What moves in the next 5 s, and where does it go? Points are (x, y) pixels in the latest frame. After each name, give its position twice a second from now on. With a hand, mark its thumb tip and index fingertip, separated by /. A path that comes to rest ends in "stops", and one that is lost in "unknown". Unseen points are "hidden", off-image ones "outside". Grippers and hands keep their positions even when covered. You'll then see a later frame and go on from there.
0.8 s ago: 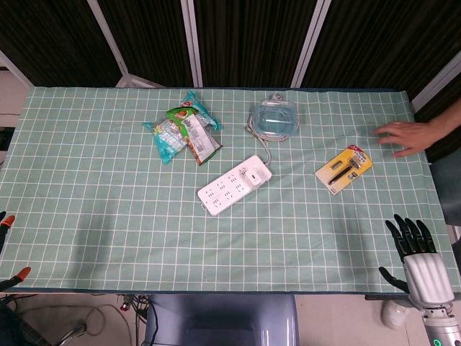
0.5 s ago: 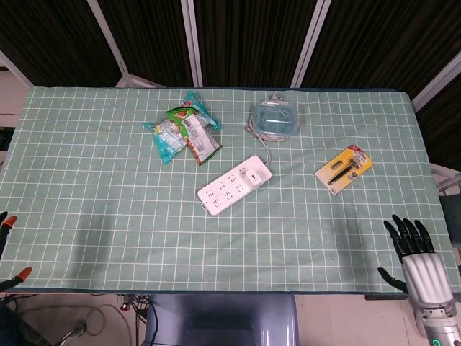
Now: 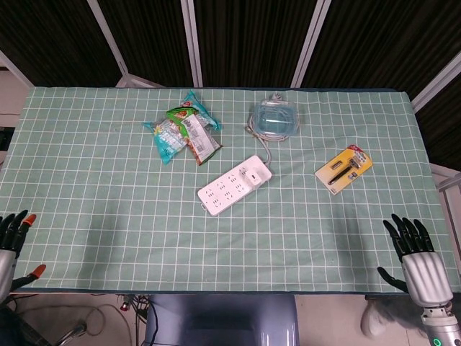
left robot hand: (45, 265)/(35, 215) (110, 243)/(119, 206) (162, 226)/(181, 197) (191, 218)/(209, 191) (197, 219)/(214, 193) (199, 220)/(217, 194) (200, 221)/(219, 195) stops
right robot hand: (377, 267)/(383, 221) (369, 252)/(369, 205) (352, 231)/(347, 182) (319, 208)/(303, 160) (287, 197)/(264, 154) (278, 196)/(254, 158) (271, 196)/(248, 162) (264, 195)/(245, 164) (261, 194)/(244, 166) stops

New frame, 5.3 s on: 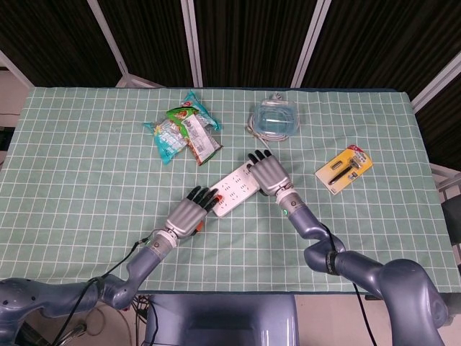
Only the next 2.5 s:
white charger plug: hidden hidden hidden (274, 175) (316, 213) (321, 223)
left robot hand: (202, 223)/(222, 196) (203, 223)/(222, 197) (203, 224)/(221, 198) (181, 199)/(196, 166) (105, 212)/(112, 171) (62, 241)/(55, 195)
right robot hand: (261, 191)/(248, 167) (260, 188)/(248, 163) (259, 183)/(248, 157) (277, 187)/(268, 159) (318, 225)/(311, 197) (321, 232)/(310, 190)

